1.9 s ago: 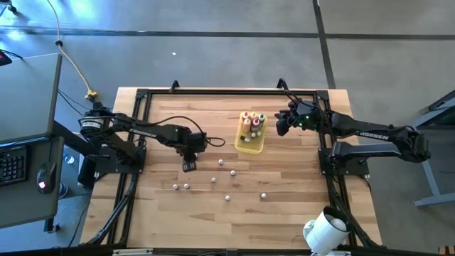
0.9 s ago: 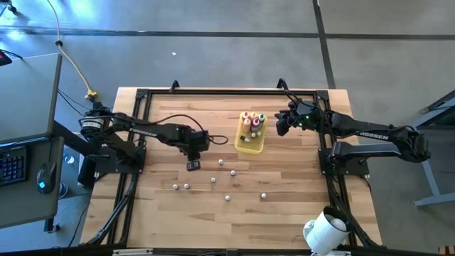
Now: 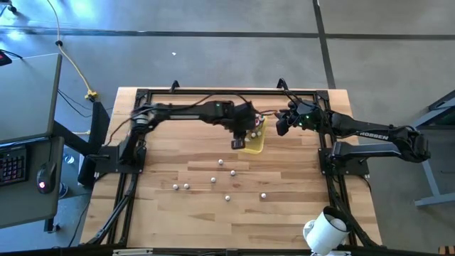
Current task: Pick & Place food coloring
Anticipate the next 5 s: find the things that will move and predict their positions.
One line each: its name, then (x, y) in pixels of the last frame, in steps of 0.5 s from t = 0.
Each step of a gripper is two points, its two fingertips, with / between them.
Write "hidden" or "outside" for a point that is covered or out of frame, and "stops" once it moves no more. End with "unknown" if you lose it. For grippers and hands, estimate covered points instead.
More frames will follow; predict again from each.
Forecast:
robot's left gripper: (246, 131)/(246, 134) (247, 134)/(247, 137) (246, 137)/(245, 142) (243, 137)/(243, 142) (219, 122)/(219, 128) (194, 131)/(194, 137) (190, 145)/(190, 150) stops
robot's right gripper: (275, 114)/(279, 111) (275, 115)/(279, 112) (275, 116)/(279, 112) (275, 115)/(279, 112) (265, 128)/(266, 123) (246, 152)/(246, 146) (235, 171)/(235, 165) (234, 174)/(234, 168) stops

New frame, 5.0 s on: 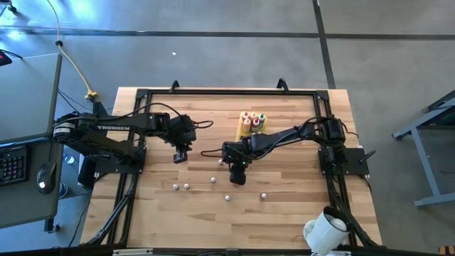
robot's right gripper: (233, 173)/(233, 171) (245, 147)/(246, 144) (251, 142)/(253, 139) (253, 142)/(254, 139) (259, 143)/(260, 137) (262, 180)/(260, 172) (263, 196)/(262, 188) (263, 199)/(262, 191) (262, 198)/(263, 192) (262, 198)/(263, 192) (266, 200)/(267, 193)

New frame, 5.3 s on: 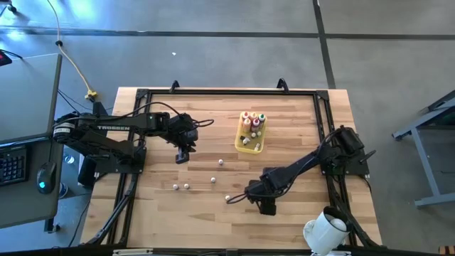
robot's left gripper: (196, 146)/(196, 151) (196, 146)/(196, 150) (196, 146)/(196, 151) (195, 146)/(196, 151) (196, 146)/(196, 151) (196, 146)/(196, 151) (196, 146)/(196, 151) (196, 146)/(196, 151) (177, 160)/(178, 165) (172, 178)/(172, 183) (176, 184)/(176, 189)
robot's right gripper: (265, 198)/(266, 192) (265, 198)/(265, 193) (262, 192)/(262, 187) (253, 151)/(254, 147) (253, 144)/(253, 140) (253, 145)/(253, 141) (254, 145)/(254, 139) (241, 155)/(240, 150) (233, 177)/(232, 171) (236, 168)/(236, 163) (236, 169)/(235, 163)

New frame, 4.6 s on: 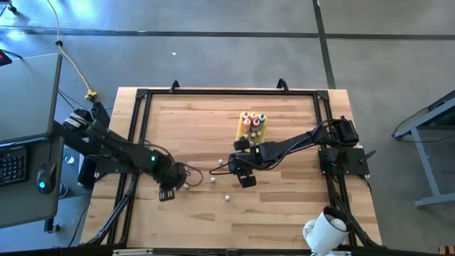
robot's left gripper: (171, 180)/(172, 185) (176, 184)/(177, 189) (176, 185)/(177, 191) (176, 185)/(176, 191) (176, 185)/(176, 189) (204, 154)/(203, 158) (227, 134)/(227, 138) (241, 135)/(240, 139) (239, 134)/(238, 137) (242, 134)/(240, 137) (241, 131)/(238, 139)
robot's right gripper: (236, 168)/(236, 163) (236, 169)/(235, 163) (236, 169)/(235, 163) (236, 168)/(235, 163) (247, 155)/(247, 149) (262, 134)/(265, 129) (280, 161)/(283, 156) stops

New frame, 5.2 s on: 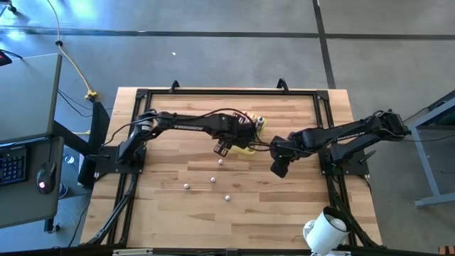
small white-capped food coloring bottle: (220, 162) hidden hidden hidden hidden hidden hidden hidden hidden (240, 144) (240, 144)
robot's left gripper: (235, 132)/(230, 140) (226, 151)/(226, 160) (221, 156)/(221, 164) (221, 157)/(222, 166) (221, 159)/(221, 163) (242, 140)/(242, 144) (242, 137)/(242, 140) (239, 134)/(238, 141) (221, 120)/(221, 128) (194, 132)/(194, 140) (186, 156)/(187, 163)
robot's right gripper: (277, 160)/(280, 155) (274, 160)/(277, 156) (273, 161)/(275, 156) (272, 161)/(275, 156) (272, 161)/(275, 156) (272, 161)/(274, 156) (273, 161)/(276, 157) (270, 159)/(272, 154) (250, 151)/(251, 145) (235, 177)/(235, 171) (229, 196)/(228, 190)

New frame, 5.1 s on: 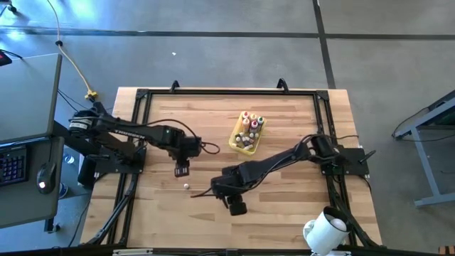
robot's left gripper: (187, 157)/(187, 165) (188, 164)/(188, 172) (188, 165)/(188, 172) (188, 165)/(188, 172) (188, 165)/(188, 172) (188, 165)/(188, 172) (189, 165)/(188, 172) (192, 163)/(192, 171) (193, 163)/(193, 171) (191, 166)/(191, 174) (183, 167)/(184, 175)
robot's right gripper: (229, 199)/(228, 193) (227, 199)/(227, 194) (229, 196)/(229, 193) (228, 198)/(227, 194) (222, 198)/(220, 191) (221, 195)/(220, 192) (230, 177)/(230, 174) (241, 140)/(242, 137) (244, 141)/(243, 135) (221, 167)/(220, 160) (213, 185)/(211, 176)

